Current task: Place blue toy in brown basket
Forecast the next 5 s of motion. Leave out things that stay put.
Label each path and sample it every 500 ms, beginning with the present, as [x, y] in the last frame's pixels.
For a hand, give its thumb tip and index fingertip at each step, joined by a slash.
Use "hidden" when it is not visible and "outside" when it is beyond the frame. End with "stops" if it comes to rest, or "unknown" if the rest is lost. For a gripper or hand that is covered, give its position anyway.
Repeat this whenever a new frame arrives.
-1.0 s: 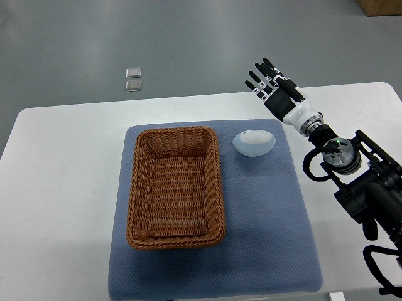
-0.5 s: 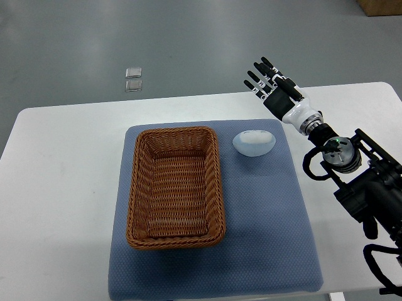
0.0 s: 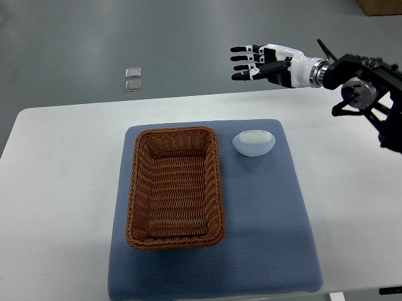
light blue oval toy: [254, 143] [254, 143] [254, 143] [254, 143] [254, 146] [253, 124] [222, 89] [169, 115] [174, 143] [180, 171] [179, 178]
black and white robot hand: [254, 77]/[232, 77] [251, 105]/[226, 76] [252, 135]/[230, 108] [256, 152]/[237, 126] [254, 156]/[241, 135] [249, 132]/[242, 111] [219, 97]/[209, 73] [168, 124]/[152, 100] [172, 150]/[160, 130] [178, 179]/[168, 159] [171, 180]/[146, 152]

